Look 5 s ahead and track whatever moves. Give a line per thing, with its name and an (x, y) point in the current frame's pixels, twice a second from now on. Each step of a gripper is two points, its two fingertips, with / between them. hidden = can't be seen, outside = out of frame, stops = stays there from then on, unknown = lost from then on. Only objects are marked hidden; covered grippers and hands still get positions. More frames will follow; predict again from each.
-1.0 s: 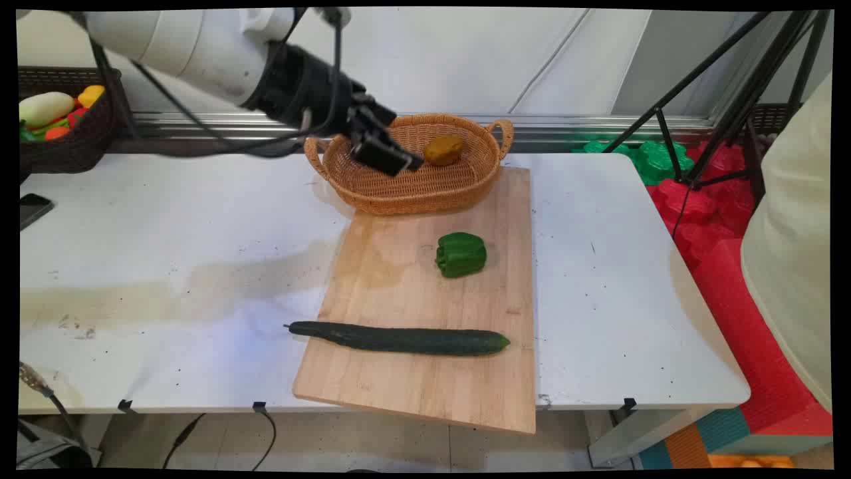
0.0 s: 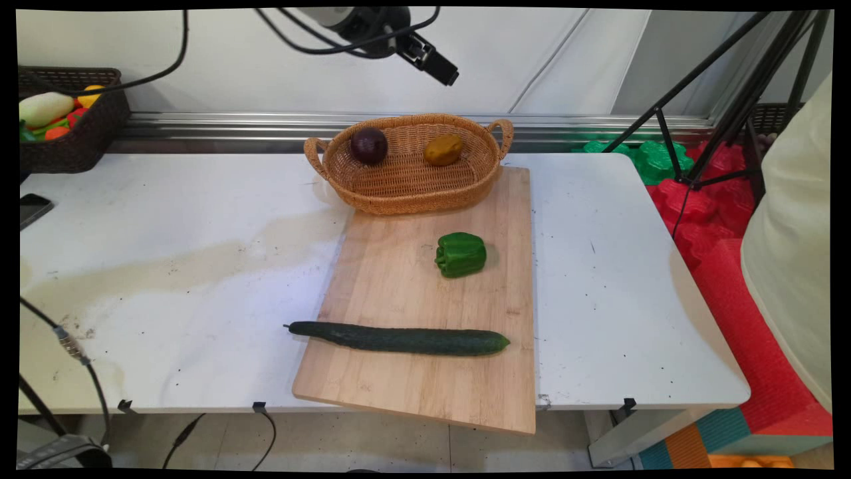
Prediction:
yellow-brown potato: (444, 149) (444, 149) (444, 149) (444, 149) (444, 149) (442, 149) (443, 139) (440, 116) (424, 118) (394, 158) (379, 198)
black robot gripper: (452, 80)/(443, 64) (457, 80)/(448, 65) (455, 105)/(447, 90) (457, 135)/(449, 120) (459, 152)/(450, 135) (456, 158)/(448, 142) (456, 147)/(448, 131) (450, 124)/(442, 109) (433, 130)/(425, 112) (397, 175)/(396, 156) (378, 216)/(381, 196)

